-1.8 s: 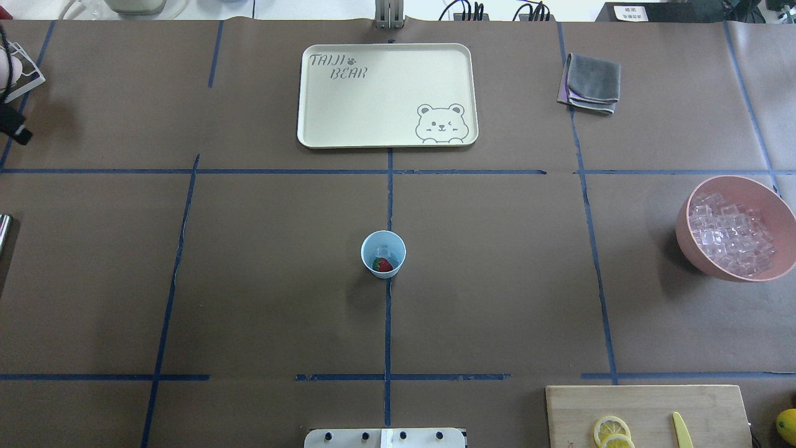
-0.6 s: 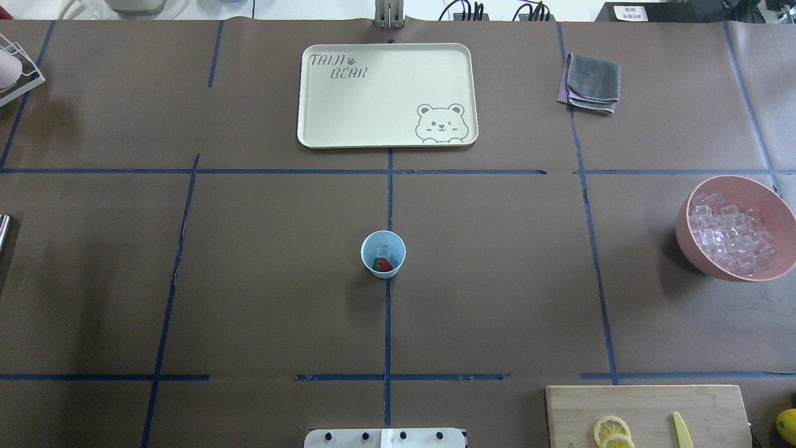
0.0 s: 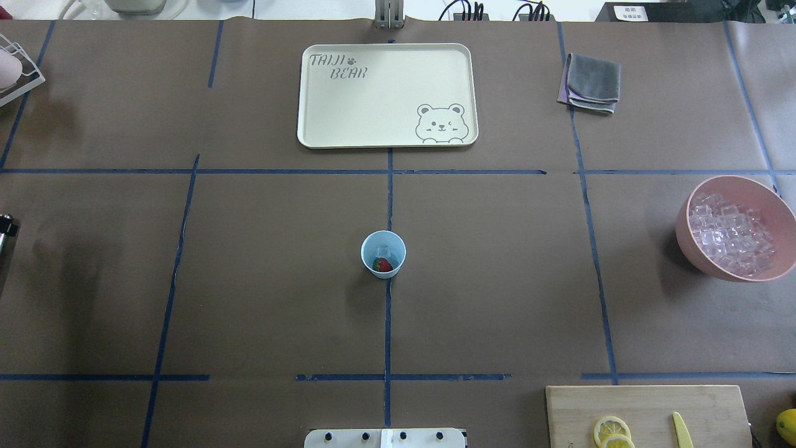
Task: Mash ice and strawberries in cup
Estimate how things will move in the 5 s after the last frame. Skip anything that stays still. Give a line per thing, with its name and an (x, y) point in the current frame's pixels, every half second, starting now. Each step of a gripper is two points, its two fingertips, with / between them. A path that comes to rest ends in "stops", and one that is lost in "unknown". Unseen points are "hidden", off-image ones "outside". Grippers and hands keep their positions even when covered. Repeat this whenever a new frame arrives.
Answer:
steel muddler with black tip: (0, 249) (0, 249) (2, 249) (45, 198) (136, 146) (275, 148) (384, 184) (399, 197) (396, 208) (390, 234) (385, 248)
robot's left gripper: outside/(15, 231) outside/(18, 236) (4, 226)/(18, 229) (65, 165)/(76, 171) (188, 113)/(195, 124) (318, 117)/(323, 132) (410, 154)/(416, 174) (411, 171)/(417, 191) (400, 189)/(405, 208) (400, 214)/(405, 232) (398, 228)/(404, 245)

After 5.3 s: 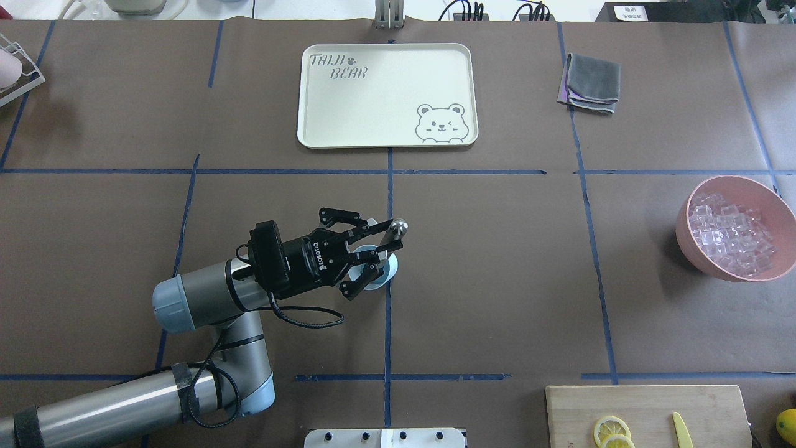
steel muddler with black tip: (386, 246) (387, 203) (364, 190) (324, 187) (284, 185) (192, 178) (85, 181) (45, 188) hidden (2, 236) (2, 236)
robot's left gripper: (399, 220)/(406, 237) (394, 173)/(401, 191) (417, 134)/(428, 150) (386, 130)/(400, 142) (317, 136)/(332, 148) (223, 133)/(237, 144) (98, 137)/(116, 142) outside/(16, 177) outside outside outside/(19, 208)

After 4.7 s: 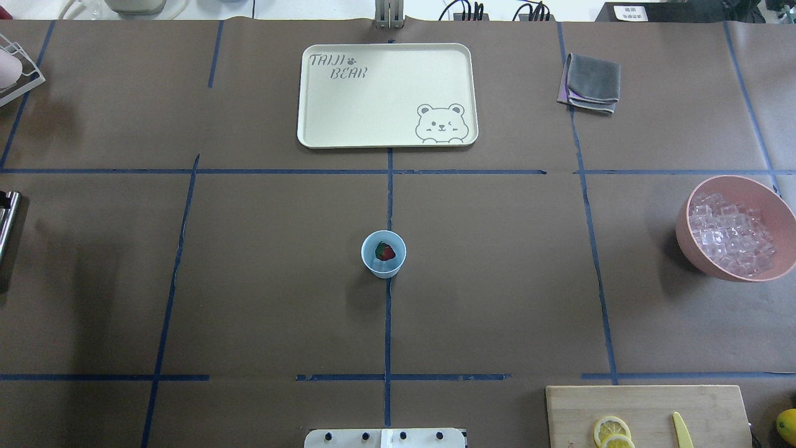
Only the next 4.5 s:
robot's left gripper: outside/(8, 203) outside/(27, 214) outside outside outside outside outside stops

